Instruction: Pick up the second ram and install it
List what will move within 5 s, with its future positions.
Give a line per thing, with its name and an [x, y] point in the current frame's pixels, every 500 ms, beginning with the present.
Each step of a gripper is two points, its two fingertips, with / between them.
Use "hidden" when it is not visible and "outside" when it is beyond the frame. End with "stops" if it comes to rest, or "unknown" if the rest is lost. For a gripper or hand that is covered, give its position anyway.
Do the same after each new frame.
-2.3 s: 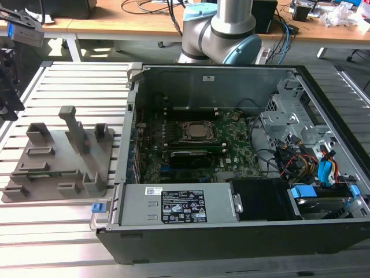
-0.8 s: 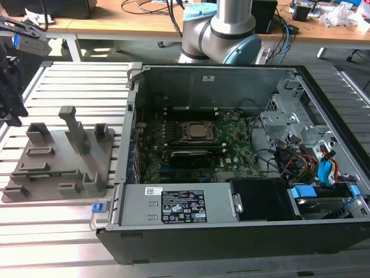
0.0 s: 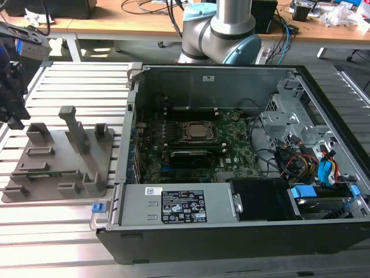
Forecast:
black robot gripper: [20, 129]/[27, 118] [21, 130]/[28, 120] [23, 132]/[29, 122] [24, 134]/[31, 124] [25, 136]/[32, 125] [26, 138]/[33, 127] [27, 140]/[34, 129] [29, 142]/[35, 131] [30, 143]/[36, 133] [31, 145]/[37, 135] [32, 147]/[38, 136]

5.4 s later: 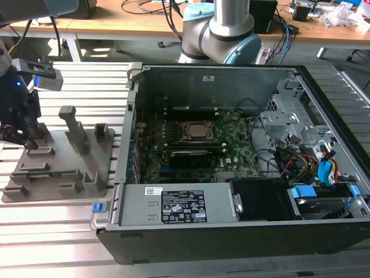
black robot gripper: [33, 148]/[39, 138] [34, 150]/[40, 140] [36, 152]/[42, 141] [37, 153]/[43, 143] [38, 155]/[44, 145] [38, 156]/[45, 146] [39, 158]/[45, 148] [36, 165]/[42, 155] [37, 171]/[43, 161] [39, 177]/[46, 166] [44, 180]/[49, 169]

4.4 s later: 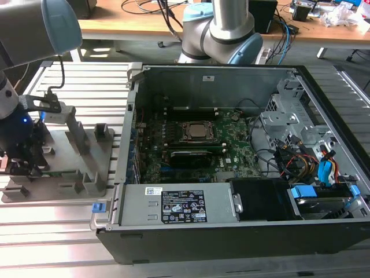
green RAM stick: [45, 174] [45, 174] [45, 174] [45, 175] [45, 175] [45, 175] [44, 175] [42, 173] [40, 172] [38, 170] [37, 168]
black robot gripper: [38, 176]/[45, 165] [43, 179]/[48, 168] [46, 177]/[48, 173] [47, 176]/[48, 174] [47, 176]/[47, 174] [47, 176]/[47, 174] [47, 176]/[47, 174] [46, 174]/[46, 172] [45, 172]/[45, 170] [44, 170]/[44, 168] [42, 168]/[43, 167]

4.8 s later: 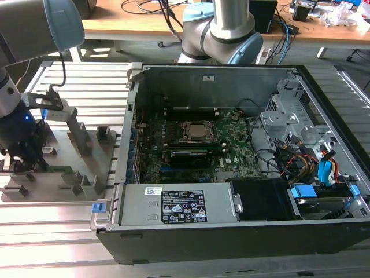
green RAM stick: [38, 169] [36, 167] [34, 165] [33, 163] [31, 161] [30, 159] [28, 157] [26, 155] [25, 153] [23, 151] [21, 148]
black robot gripper: [43, 169]/[43, 167] [41, 167]/[42, 165] [40, 165]/[40, 163] [38, 163]/[39, 162] [37, 161]/[37, 160] [35, 160]/[36, 158] [34, 158]/[34, 156] [32, 156]/[33, 154] [31, 153]/[31, 152] [29, 151]/[29, 149] [27, 149]/[27, 147]

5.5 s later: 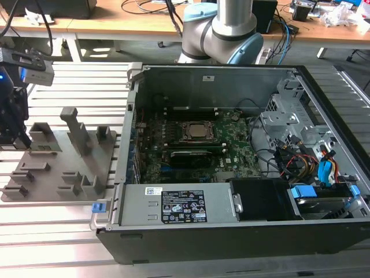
green RAM stick: [20, 146] [18, 143] [16, 140] [14, 137] [12, 133] [9, 130] [7, 126] [5, 122] [3, 118] [2, 113] [1, 108]
black robot gripper: [25, 147]/[26, 145] [23, 144]/[24, 142] [21, 141]/[22, 139] [19, 138]/[20, 136] [16, 134]/[17, 133] [13, 131]/[14, 129] [11, 127]/[11, 125] [8, 123]/[9, 121] [6, 120]/[6, 118] outside outside

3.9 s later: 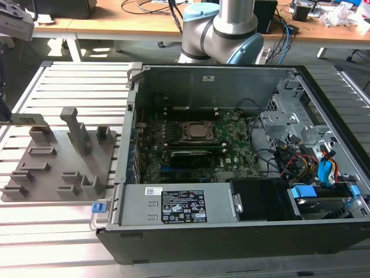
green RAM stick: [3, 119] [2, 114] [1, 109] [1, 103] [2, 99] [14, 99] [25, 99] [37, 99] [49, 98] [68, 98] [84, 98]
black robot gripper: [6, 120]/[6, 118] outside outside outside outside outside outside outside [53, 100]/[53, 97] [69, 100]/[69, 97] [86, 100]/[86, 97]

